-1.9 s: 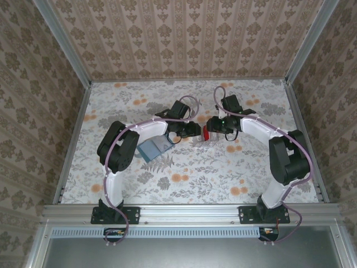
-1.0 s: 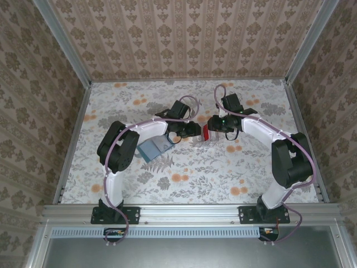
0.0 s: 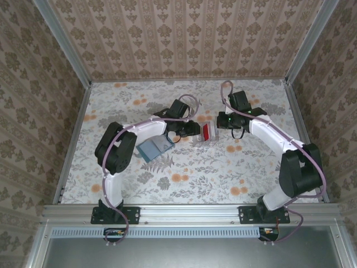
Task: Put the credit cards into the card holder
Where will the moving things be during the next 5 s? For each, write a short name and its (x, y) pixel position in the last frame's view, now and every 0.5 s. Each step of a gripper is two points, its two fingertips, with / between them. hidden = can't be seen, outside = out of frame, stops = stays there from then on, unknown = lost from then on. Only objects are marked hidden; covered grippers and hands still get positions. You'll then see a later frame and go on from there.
white patterned credit card: (213, 127) (201, 128) (176, 135) (161, 139) (161, 138) (163, 136) (162, 137) (161, 138) (161, 138) (162, 137) (164, 134)
robot's left gripper: (194, 134)/(199, 133) (170, 131)/(175, 130) (136, 151)/(142, 148) (134, 156)/(138, 154) (136, 149)/(139, 148) stops
robot's right gripper: (218, 122)/(219, 122) (213, 118)/(214, 118) (178, 135)/(179, 135) (162, 136)/(163, 136) (161, 136)/(162, 136) (164, 132)/(165, 132) (164, 133)/(165, 133) (162, 136)/(163, 136) (161, 135)/(162, 136) (166, 135)/(166, 135) (165, 131)/(165, 132)

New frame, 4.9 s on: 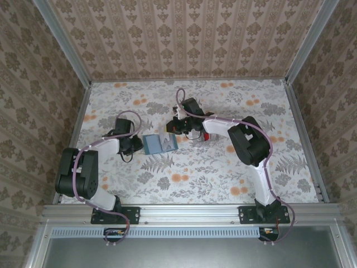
white patterned credit card: (164, 134) (162, 136) (162, 140) (161, 141) (158, 144) (157, 145) (160, 145) stops
robot's left gripper: (138, 147)/(140, 146) (138, 147)/(140, 146) (138, 147)/(140, 146) (139, 147)/(142, 146) (142, 145)/(144, 145) (141, 145)/(144, 145) (144, 145)/(145, 144) (144, 145)/(145, 144) (144, 145)/(145, 145) (141, 147)/(145, 145) (145, 131)/(150, 130)
robot's right gripper: (165, 131)/(166, 131) (163, 134)/(163, 134) (163, 138)/(164, 138) (163, 140)/(164, 141) (161, 142)/(161, 142) (159, 141)/(161, 142) (163, 139)/(169, 140) (169, 142)/(169, 142) (165, 146)/(166, 146) (169, 152)/(171, 152) (171, 164)/(172, 163)

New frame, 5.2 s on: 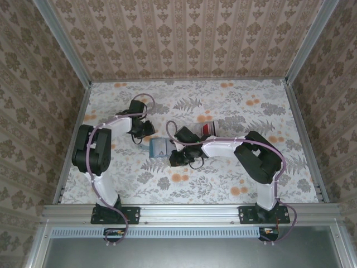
teal card holder: (166, 147) (165, 147) (163, 144) (161, 141) (161, 140) (159, 137) stops
white patterned credit card: (160, 147) (159, 147) (157, 142) (156, 137) hidden hidden hidden hidden hidden hidden hidden
robot's left gripper: (148, 134)/(152, 133) (149, 135)/(152, 134) (147, 143)/(149, 142) (156, 153)/(159, 152) (161, 155)/(164, 154) (167, 144)/(169, 144) (173, 137)/(176, 136) (188, 128)/(191, 128) (192, 133)/(195, 133) stops
robot's right gripper: (171, 164)/(173, 164) (173, 159)/(175, 159) (171, 143)/(173, 143) (164, 130)/(166, 130) (177, 111)/(180, 111) (199, 121)/(203, 120) (219, 123)/(225, 124) (217, 123)/(222, 125) (215, 127)/(220, 129) (213, 127)/(218, 129) (210, 127)/(215, 129)

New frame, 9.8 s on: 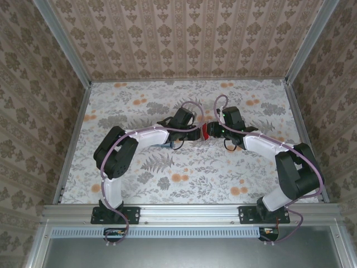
teal card holder: (158, 137) (158, 137) (158, 137) (158, 137) (158, 137) (158, 137) (161, 139) (165, 144) stops
white patterned credit card: hidden hidden hidden hidden (151, 136) (151, 136) (154, 139) (158, 146) stops
white patterned credit card: (210, 131) (209, 130) (210, 128) (213, 125) (209, 118) (175, 135) (168, 137) (165, 140) stops
robot's left gripper: (195, 135)/(198, 135) (194, 135)/(198, 135) (194, 135)/(198, 135) (194, 134)/(198, 135) (178, 124)/(182, 123) (148, 126)/(152, 125) (152, 128)/(156, 127) (154, 137)/(158, 136) (150, 136)/(154, 135) (149, 148)/(153, 147) (150, 147)/(154, 146)
robot's right gripper: (208, 128)/(213, 128) (210, 128)/(213, 128) (211, 126)/(213, 126) (217, 123)/(218, 123) (212, 118)/(213, 118) (178, 133)/(179, 133) (171, 135)/(172, 135) (169, 136)/(170, 137) (170, 138)/(171, 139) stops

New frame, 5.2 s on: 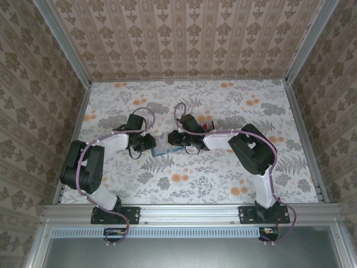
robot's right gripper: (168, 140)/(169, 140) (165, 140)/(166, 140) (164, 143)/(166, 143) (166, 145)/(171, 144) (170, 139)/(171, 139) (166, 143)/(168, 142) (162, 146)/(163, 145) (166, 140)/(168, 140) (170, 140)/(174, 140) (173, 143)/(178, 143) (175, 143)/(180, 143)

